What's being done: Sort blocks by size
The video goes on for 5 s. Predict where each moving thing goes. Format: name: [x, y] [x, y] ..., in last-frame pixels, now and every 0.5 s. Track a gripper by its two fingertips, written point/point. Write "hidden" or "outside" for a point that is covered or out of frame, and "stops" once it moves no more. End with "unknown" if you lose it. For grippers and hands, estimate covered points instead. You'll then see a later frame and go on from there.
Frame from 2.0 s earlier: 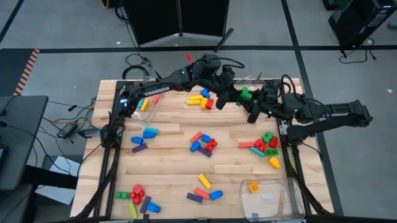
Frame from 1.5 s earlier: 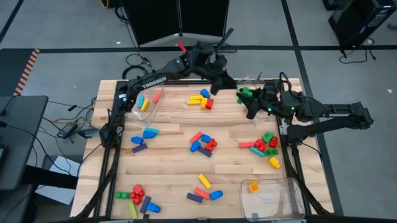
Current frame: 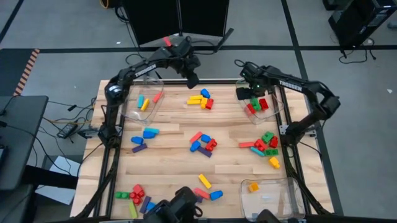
purple bar block: [205, 152] [205, 152] [205, 152] [205, 152] [205, 152] [205, 152] [205, 152] [205, 152] [205, 149] [204, 141] hidden
robot's left gripper: [197, 78]/[199, 82] [190, 85]/[192, 90] [187, 96]/[190, 101] [192, 107]/[194, 113] [200, 127]/[199, 134] [206, 146]/[204, 152] [205, 148]/[204, 154] [205, 150]/[203, 156] [205, 151]/[204, 155] [207, 138]/[207, 142] [170, 95]/[172, 98]
robot's right gripper: [248, 98]/[253, 97] [250, 103]/[256, 103] [250, 103]/[257, 102] [256, 97]/[264, 96] [261, 102]/[268, 100] [261, 109]/[268, 106] stops

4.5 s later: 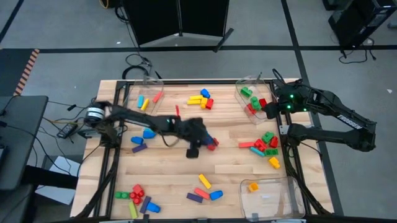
purple bar block: [204, 141] hidden hidden hidden [150, 107] [150, 107] hidden hidden [150, 107] stops
robot's left gripper: [207, 138]/[207, 142] [170, 95]/[172, 98] [150, 100]/[153, 102] [148, 105]/[151, 107] [151, 99]/[155, 103] [161, 89]/[165, 94] [177, 105]/[180, 110] [182, 130]/[185, 135] [182, 143]/[184, 149] [185, 143]/[187, 150] [186, 143]/[188, 150]
robot's right gripper: [261, 110]/[268, 107] [261, 108]/[268, 106] [260, 105]/[266, 104] [260, 105]/[267, 104] [260, 105]/[267, 104] [260, 103]/[267, 102] [258, 121]/[264, 117] [266, 136]/[271, 130] [271, 151]/[274, 144] [270, 158]/[272, 151] [268, 160]/[269, 154]

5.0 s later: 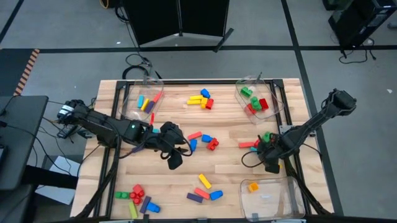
robot's left gripper: [186, 143]/[188, 150] [187, 143]/[189, 150] [189, 141]/[191, 148] [190, 134]/[191, 141] [188, 123]/[189, 130] [177, 111]/[178, 118] [173, 106]/[174, 113] [173, 105]/[174, 112] [173, 104]/[174, 111] [175, 108]/[177, 114] [175, 123]/[177, 129]
robot's right gripper: [268, 160]/[269, 154] [269, 157]/[269, 156] [271, 156]/[271, 155] [265, 139]/[265, 139] [260, 109]/[260, 109] [257, 101]/[258, 100] [257, 109]/[259, 109] [256, 106]/[259, 106] [256, 104]/[261, 103] [262, 104]/[265, 104] [270, 115]/[270, 115]

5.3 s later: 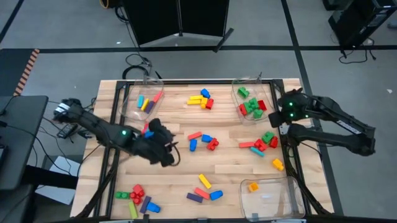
robot's left gripper: [175, 137]/[177, 142] [145, 158]/[150, 161] [145, 179]/[149, 181] [144, 175]/[148, 178] [140, 174]/[150, 180] [137, 179]/[148, 188] [132, 186]/[144, 195] [134, 187]/[147, 194] [140, 183]/[153, 189] [135, 189]/[149, 189] [138, 190]/[151, 189]
robot's right gripper: [270, 120]/[271, 120] [264, 122]/[265, 122] [258, 124]/[258, 124] stops

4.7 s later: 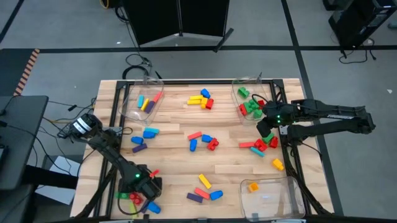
red building block: hidden hidden hidden hidden hidden [197, 87] [204, 86] [214, 88] [223, 96] [233, 104] [238, 108]
robot's left gripper: [134, 190]/[149, 189] [141, 189]/[151, 188] [147, 185]/[152, 185] [163, 162]/[168, 163] [189, 120]/[192, 123] [197, 89]/[200, 92] [209, 85]/[210, 89] [216, 89]/[217, 94] [223, 96]/[224, 101] [237, 104]/[238, 109] [241, 106]/[242, 111]
robot's right gripper: [258, 124]/[258, 124] [258, 124]/[258, 124] [258, 124]/[258, 124] [257, 124]/[258, 123] [254, 126]/[255, 125] [254, 127]/[256, 126] [242, 117]/[245, 115] [232, 114]/[239, 108] [228, 119]/[233, 107] [224, 120]/[227, 107] [225, 117]/[227, 108]

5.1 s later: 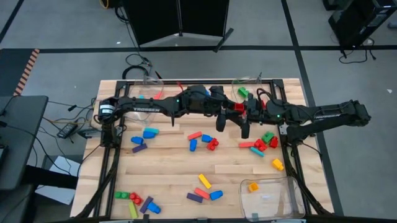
red building block: [239, 108] [239, 108] [239, 108] [241, 109] [251, 110] [265, 120] [270, 140] [272, 157] hidden hidden [263, 199]
robot's left gripper: [241, 106]/[242, 111] [241, 107]/[242, 112] [240, 106]/[241, 113] [241, 106]/[241, 114] [239, 102]/[240, 110] [224, 106]/[225, 114] [215, 128]/[216, 136] [181, 134]/[181, 142] [174, 143]/[172, 151] stops
robot's right gripper: [225, 117]/[227, 109] [226, 116]/[227, 111] [226, 117]/[227, 112] [227, 118]/[228, 113] [238, 117]/[239, 113] [259, 127]/[259, 123] [269, 153]/[271, 149] [275, 181]/[279, 178] [268, 201]/[271, 197] [263, 206]/[267, 202] [265, 208]/[270, 203]

